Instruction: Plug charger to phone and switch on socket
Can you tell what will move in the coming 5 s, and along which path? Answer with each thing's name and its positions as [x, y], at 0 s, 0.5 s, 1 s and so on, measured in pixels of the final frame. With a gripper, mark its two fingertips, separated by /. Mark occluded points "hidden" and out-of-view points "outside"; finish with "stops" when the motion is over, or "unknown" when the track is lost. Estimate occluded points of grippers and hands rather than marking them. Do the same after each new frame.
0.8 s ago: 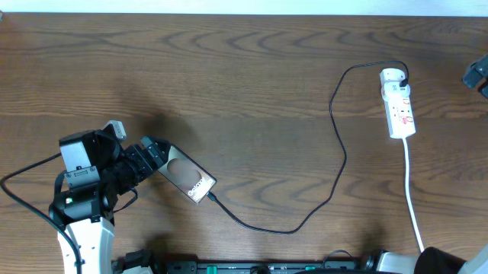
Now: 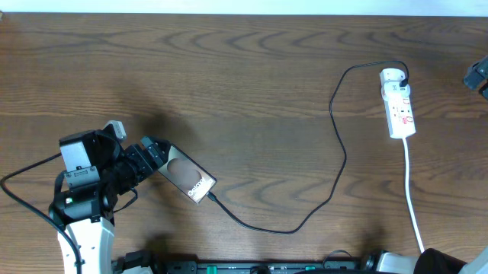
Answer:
robot's left gripper: [145, 161]/[169, 143] [140, 176]/[166, 156] [126, 145]/[159, 136] [133, 143]/[173, 150] [120, 158]/[158, 155] stops
robot's right gripper: [476, 68]/outside [476, 68]/outside [476, 68]/outside [476, 68]/outside [476, 68]/outside [476, 68]/outside [476, 68]/outside [476, 68]/outside [468, 47]/outside [385, 103]/[422, 115] [363, 143]/[397, 152]

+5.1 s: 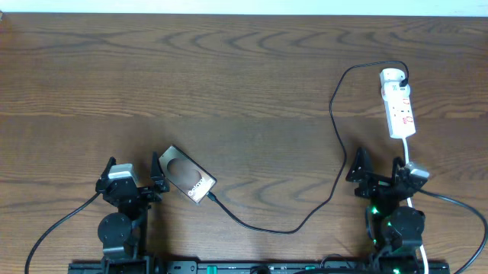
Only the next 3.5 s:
robot's right gripper: [361, 149]/[395, 158] [363, 152]/[403, 158] stops

